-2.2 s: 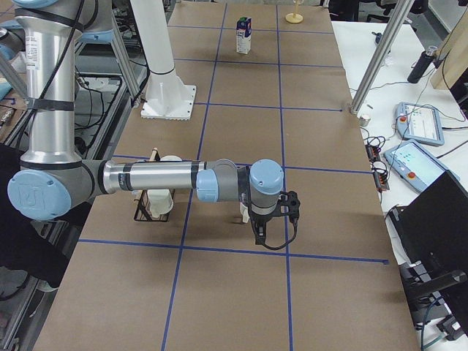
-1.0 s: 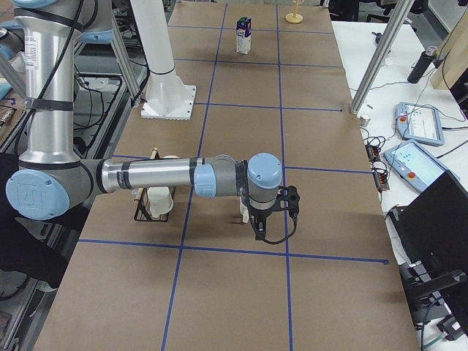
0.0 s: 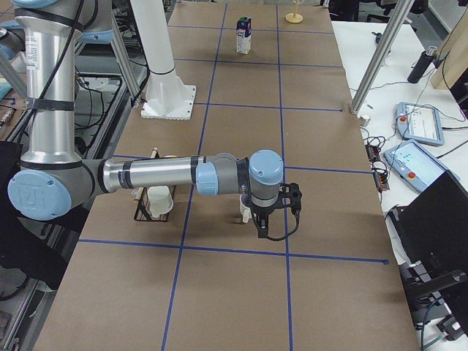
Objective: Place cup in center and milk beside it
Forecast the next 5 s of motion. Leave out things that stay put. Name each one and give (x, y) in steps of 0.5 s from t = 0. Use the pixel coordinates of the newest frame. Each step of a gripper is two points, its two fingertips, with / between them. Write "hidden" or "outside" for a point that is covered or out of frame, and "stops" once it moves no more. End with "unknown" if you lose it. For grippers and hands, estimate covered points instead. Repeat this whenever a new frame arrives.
white mug: (249, 205) (249, 205) (249, 205) (249, 205) (249, 205) (249, 205) (249, 205) (249, 205) (249, 205) (249, 204) (256, 174)
robot's right gripper: (261, 207)/(262, 233) (262, 207)/(262, 233) (265, 201)/(266, 226) (264, 185)/(265, 207) (253, 192)/(249, 214) (247, 197)/(241, 218) (251, 188)/(245, 208) (250, 191)/(243, 211) (249, 196)/(242, 215) (247, 202)/(244, 210) (250, 189)/(250, 189)

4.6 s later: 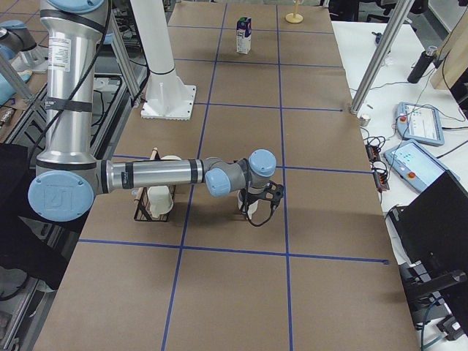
white mug: (248, 203) (257, 170) (266, 137) (271, 118) (273, 111) (274, 105) (274, 105) (274, 105) (274, 105) (274, 105) hidden
robot's left gripper: outside outside outside outside outside outside outside outside outside outside/(255, 5) (258, 6)/(252, 13)
robot's right gripper: (246, 203)/(245, 208) (251, 184)/(251, 185) (266, 140)/(266, 141) (269, 107)/(269, 107) (272, 102)/(272, 103) (271, 101)/(271, 101) (272, 99)/(270, 104) (278, 87)/(273, 100) (282, 92)/(275, 106) (283, 102)/(276, 117) (282, 113)/(276, 129)

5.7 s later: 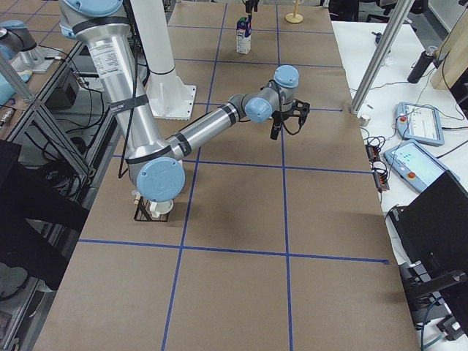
blue and white milk carton: (244, 36) (244, 36) (244, 36) (244, 36) (244, 36) (244, 35) (244, 35) (247, 33) (256, 33) (264, 46) (271, 64)
robot's left gripper: (254, 11)/(248, 18) (252, 15)/(247, 22) (251, 16)/(246, 23) (250, 19)/(244, 26) (248, 21)/(242, 27) (246, 21)/(241, 27) (245, 23)/(242, 27) (246, 18)/(243, 21) (259, 15)/(258, 18) (267, 33)/(267, 37) (277, 52)/(278, 56)

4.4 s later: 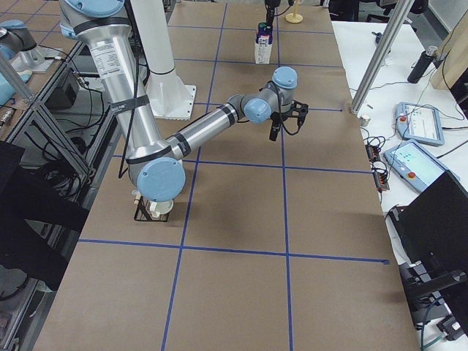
blue and white milk carton: (263, 44) (270, 61) (277, 78) (277, 80) (276, 83) hidden hidden hidden (276, 83) stops
robot's left gripper: (266, 30)/(266, 33) (275, 50)/(276, 54) (280, 63)/(281, 67) (279, 66)/(280, 70) (278, 68)/(279, 73) (277, 62)/(278, 70) (280, 51)/(280, 58) (286, 26)/(286, 34) (285, 1)/(282, 9) outside/(273, 3) outside
robot's right gripper: (278, 123)/(273, 140) (278, 124)/(273, 141) (278, 123)/(273, 140) (278, 123)/(273, 140) (279, 123)/(274, 140) (278, 122)/(273, 138) (284, 122)/(279, 139) (283, 140)/(279, 157) (277, 169)/(276, 189) (269, 208)/(271, 232) (266, 221)/(267, 246)

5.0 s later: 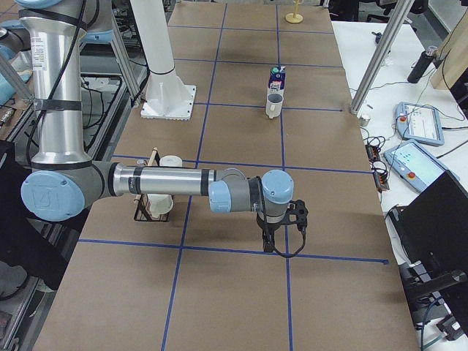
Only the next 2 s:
robot's right gripper: (266, 221)/(267, 246) (266, 217)/(266, 243) (267, 211)/(266, 236) stops

